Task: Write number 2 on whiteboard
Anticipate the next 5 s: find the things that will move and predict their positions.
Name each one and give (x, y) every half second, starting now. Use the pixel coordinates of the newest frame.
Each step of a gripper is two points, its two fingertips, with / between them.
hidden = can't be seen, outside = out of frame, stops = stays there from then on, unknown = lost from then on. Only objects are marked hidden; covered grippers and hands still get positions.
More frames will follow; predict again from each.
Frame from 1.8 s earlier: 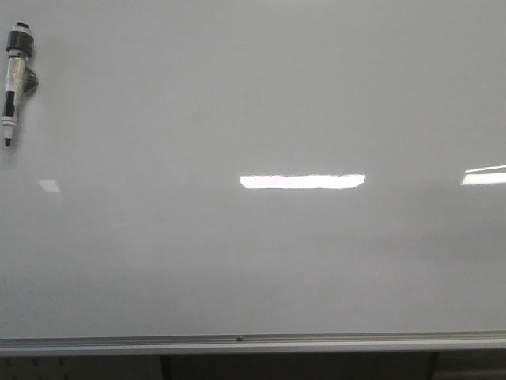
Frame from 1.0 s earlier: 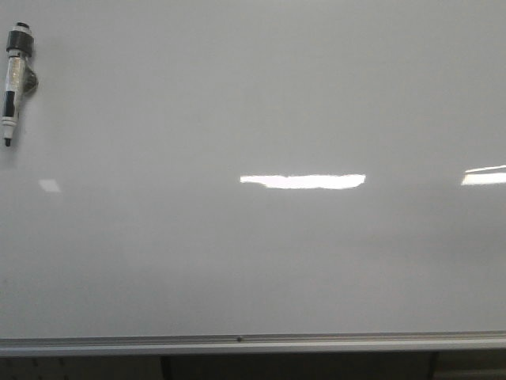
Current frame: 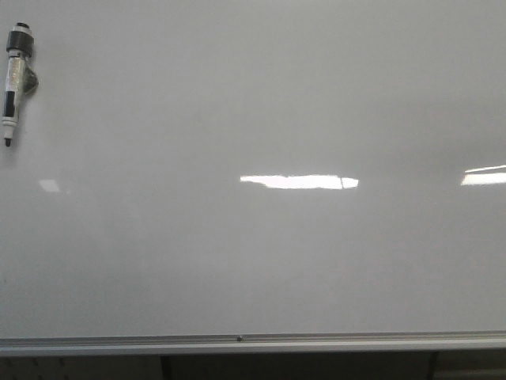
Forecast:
black and white whiteboard marker: (16, 81) (16, 81) (16, 81) (16, 81) (16, 81) (16, 81) (16, 81) (16, 81) (11, 69) (4, 47) (37, 35)
left gripper: outside outside outside outside outside outside (16, 93)/(28, 43) (31, 108)/(42, 56) (28, 98)/(37, 59) (3, 62)/(8, 47) (38, 60)/(35, 56)

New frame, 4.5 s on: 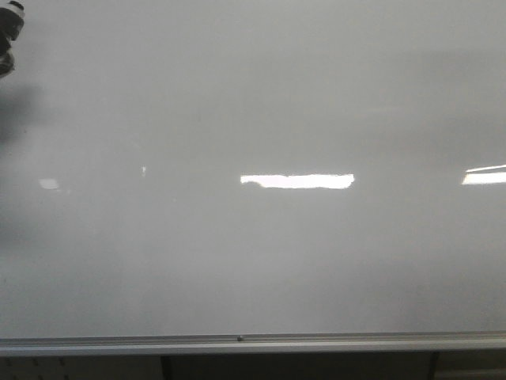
black and white whiteboard marker: (3, 46) (38, 34) (74, 23) (109, 11) (113, 11) (113, 10) (243, 11) (426, 7) (474, 11) (453, 6) (428, 9)
left gripper: (2, 60)/(6, 46) (40, 60)/(37, 57) (78, 60)/(67, 68) (117, 60)/(98, 79) (120, 61)/(101, 79) (120, 61)/(102, 79) outside outside outside outside outside

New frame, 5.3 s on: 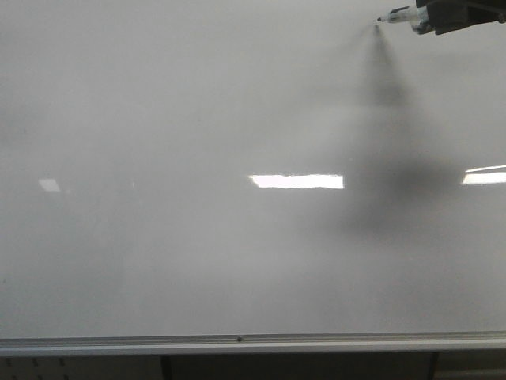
black and white whiteboard marker: (419, 15) (422, 39) (425, 64) (449, 56) (420, 14) (409, 6) (407, 6) (402, 8) (395, 9) hidden hidden
left gripper: outside outside outside outside outside (264, 14)/(289, 8) (284, 39)/(314, 29) (298, 69)/(331, 55) (197, 47)/(224, 37) (71, 8)/(92, 5) outside
right gripper: (433, 27)/(419, 2) (435, 58)/(420, 28) (436, 90)/(422, 54) (465, 91)/(451, 57) outside outside outside outside outside outside outside

